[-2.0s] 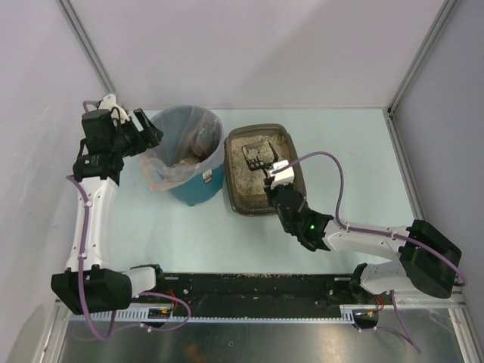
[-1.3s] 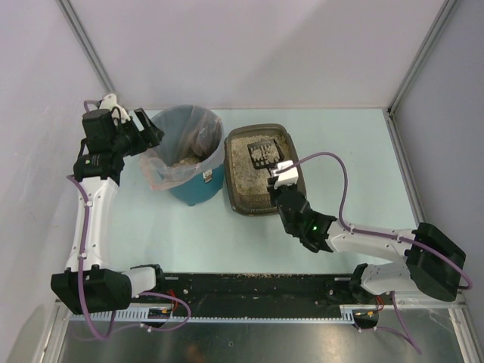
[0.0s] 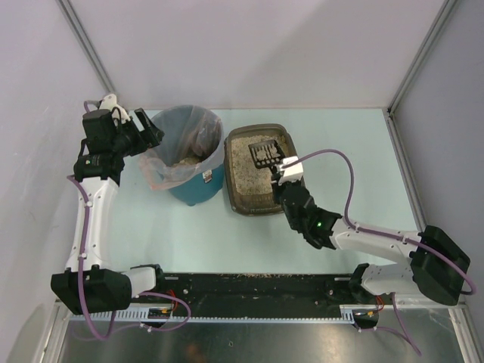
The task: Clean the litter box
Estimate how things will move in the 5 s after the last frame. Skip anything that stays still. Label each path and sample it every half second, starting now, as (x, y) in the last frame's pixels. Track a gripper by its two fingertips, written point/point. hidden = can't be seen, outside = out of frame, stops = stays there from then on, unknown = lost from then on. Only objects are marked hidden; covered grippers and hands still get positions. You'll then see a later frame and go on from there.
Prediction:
black slotted litter scoop: (268, 161) (266, 160) (269, 161) (264, 167) (271, 152) (253, 130) (223, 129) (206, 134) (199, 135) (204, 144) (209, 149)
large beige litter clump: (261, 154) (260, 154) (263, 154) (256, 161) (259, 145) (238, 123) (208, 125) (194, 132) (191, 131) (198, 142) (202, 143)
small beige litter clump: (273, 150) (271, 148) (273, 148) (267, 154) (277, 139) (257, 114) (224, 112) (206, 123) (196, 142) (194, 158) (194, 164)
robot's left gripper: (141, 141)/(163, 132) (141, 141)/(163, 132) (142, 140)/(163, 132) (142, 140)/(163, 131) (142, 139)/(161, 132) (149, 151)/(162, 145) (153, 149)/(153, 149) stops
robot's right gripper: (273, 177)/(279, 176) (272, 175)/(278, 174) (275, 175)/(281, 173) (272, 182)/(278, 180) (278, 171)/(284, 169) (259, 148)/(266, 146) (234, 145)/(239, 141) (218, 152)/(222, 147) (214, 150)/(215, 145) (221, 161)/(221, 156) (226, 160)/(225, 156)

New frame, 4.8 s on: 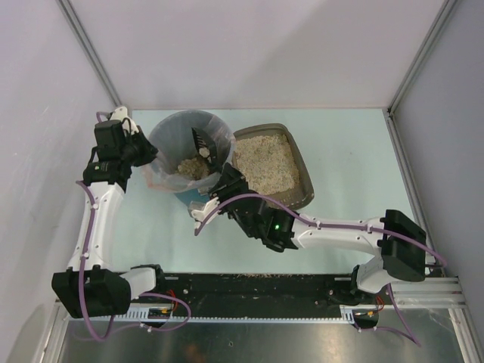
black slotted litter scoop: (209, 155) (207, 138) (209, 154) (210, 149) (212, 157) (211, 147) (220, 130) (258, 111) (281, 139) (275, 161) (270, 162)
large beige litter clump: (204, 152) (200, 128) (195, 160) (194, 169) stops
robot's right gripper: (226, 168)/(225, 164) (225, 155)/(224, 152) (227, 178)/(226, 174) (226, 160)/(226, 156) (233, 179)/(233, 174) (233, 168)/(235, 163) (228, 157)/(231, 153) (273, 131)/(280, 128) (292, 153)/(298, 152) (282, 175)/(288, 173) (269, 168)/(274, 166)

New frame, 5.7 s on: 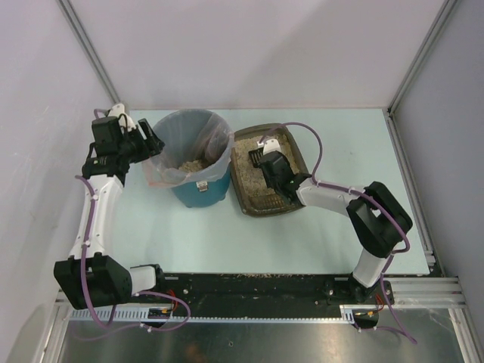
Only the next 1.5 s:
robot's left gripper: (144, 150)/(162, 143) (143, 148)/(161, 142) (132, 138)/(152, 130) (115, 145)/(141, 132)
robot's right gripper: (270, 175)/(275, 173) (269, 177)/(283, 172) (290, 149)/(307, 149) (339, 133)/(357, 138)

